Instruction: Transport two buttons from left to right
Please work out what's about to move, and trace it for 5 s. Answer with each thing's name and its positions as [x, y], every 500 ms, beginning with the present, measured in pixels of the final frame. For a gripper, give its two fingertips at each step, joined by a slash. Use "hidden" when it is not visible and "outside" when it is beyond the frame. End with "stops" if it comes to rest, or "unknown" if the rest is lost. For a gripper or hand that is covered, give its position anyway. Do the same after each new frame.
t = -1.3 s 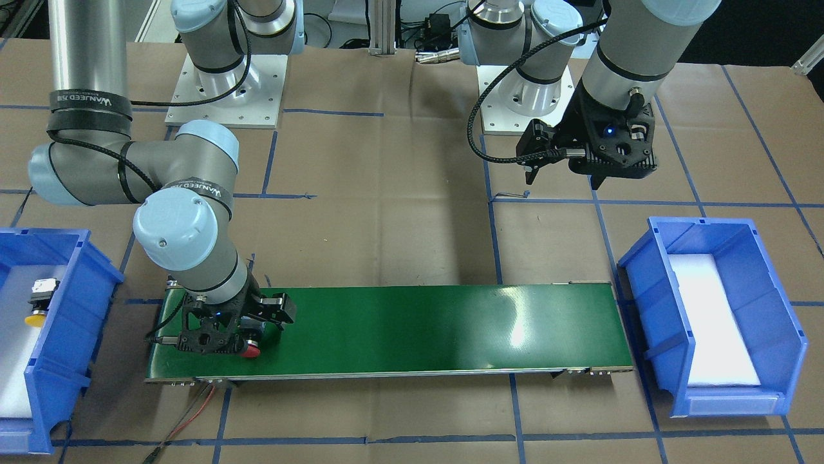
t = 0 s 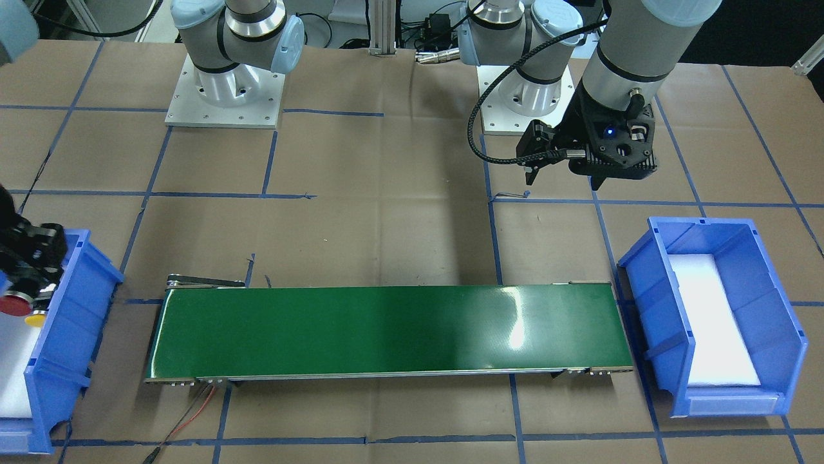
red push button: [18, 295] hidden hidden hidden [10, 368] stops
robot's right gripper: [57, 278]/[27, 277] outside outside [2, 349]/outside [30, 353]/[5, 355] [35, 356]/outside [19, 349]/outside [4, 281]/outside [56, 203]/outside [199, 160]/[133, 156] [250, 159]/[187, 157]

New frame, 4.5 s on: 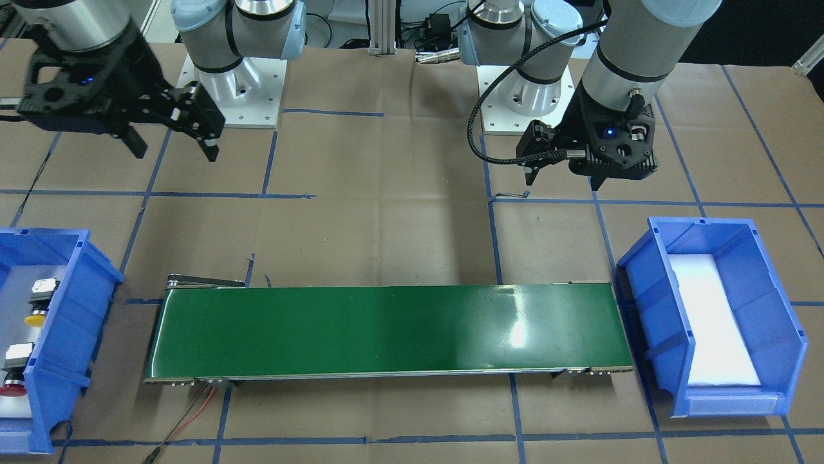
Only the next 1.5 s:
robot's right gripper: [209, 159]/[143, 155] [251, 159]/[187, 157] stops

